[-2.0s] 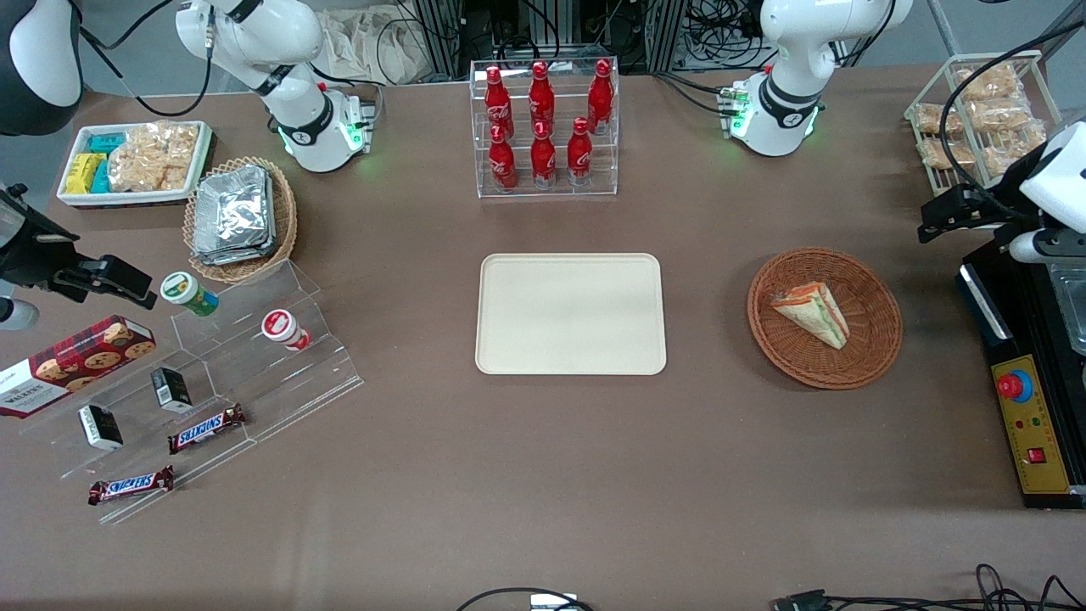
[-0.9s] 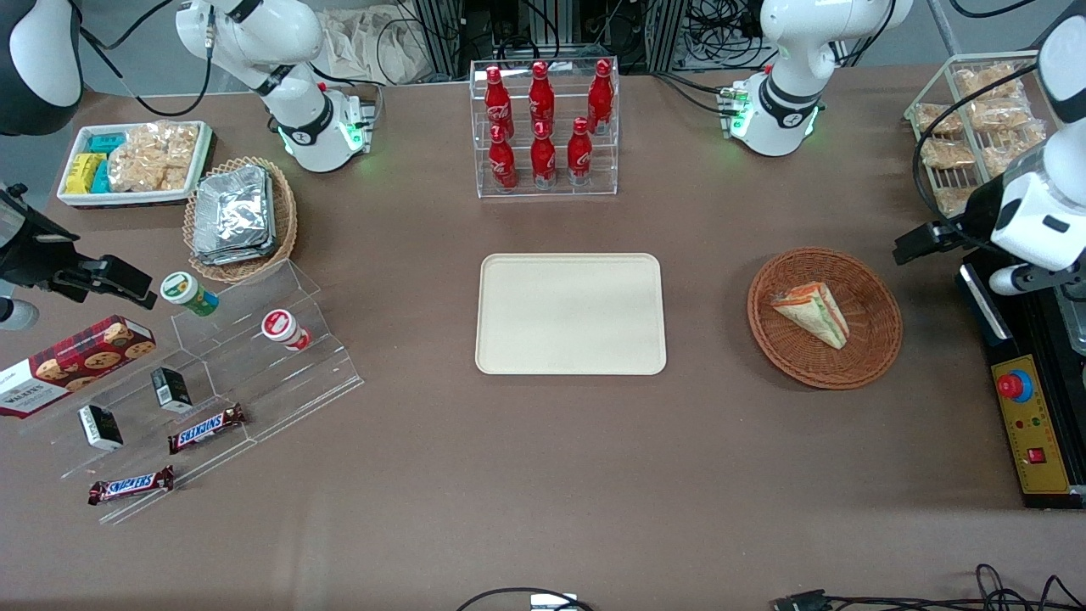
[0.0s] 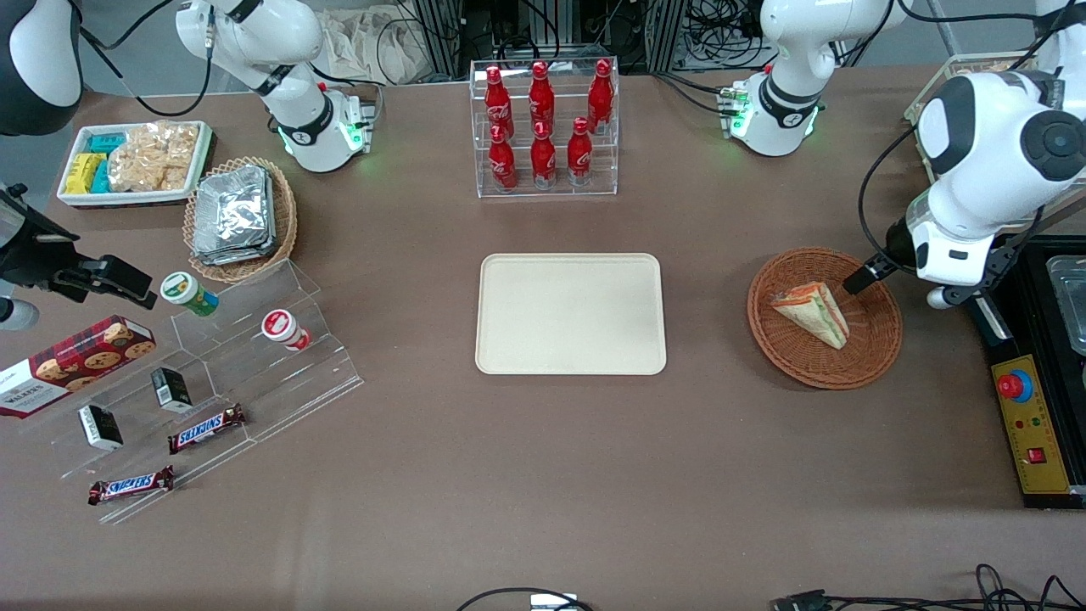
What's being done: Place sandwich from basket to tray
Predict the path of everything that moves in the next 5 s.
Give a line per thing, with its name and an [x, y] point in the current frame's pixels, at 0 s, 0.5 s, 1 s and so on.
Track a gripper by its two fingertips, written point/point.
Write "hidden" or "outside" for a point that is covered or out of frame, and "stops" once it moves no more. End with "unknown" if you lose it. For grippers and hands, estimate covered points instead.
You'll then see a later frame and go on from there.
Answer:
triangular sandwich: [814, 312] [814, 312] [814, 312] [814, 312] [814, 312] [814, 314] [831, 302] [845, 289] [800, 292] [717, 295] [660, 305]
gripper: [849, 288]/[889, 260] [825, 297]/[858, 268] [812, 305]/[842, 278] [802, 316]/[830, 289] [795, 317]/[822, 291] [799, 312]/[813, 301] [820, 292]/[830, 288] [844, 269]/[854, 269] [795, 266]/[805, 268] [716, 267]/[726, 270] [656, 280]/[665, 282]

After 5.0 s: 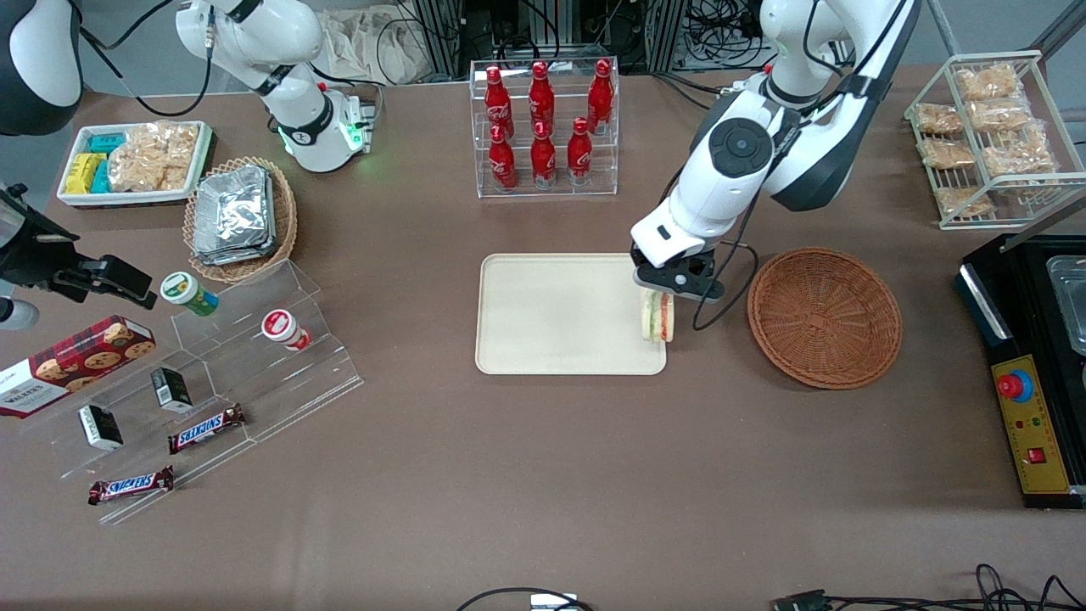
triangular sandwich: [657, 305] [641, 311] [630, 312] [625, 306] stops
gripper: [654, 280]/[663, 283] [631, 288]/[639, 289] [626, 296]/[634, 298] [620, 287]/[629, 289] [608, 283]/[640, 290] [608, 300]/[654, 302] [662, 342]/[714, 327] [701, 355]/[754, 335] [758, 348]/[816, 331] [840, 303]/[906, 295] [893, 245]/[965, 241]

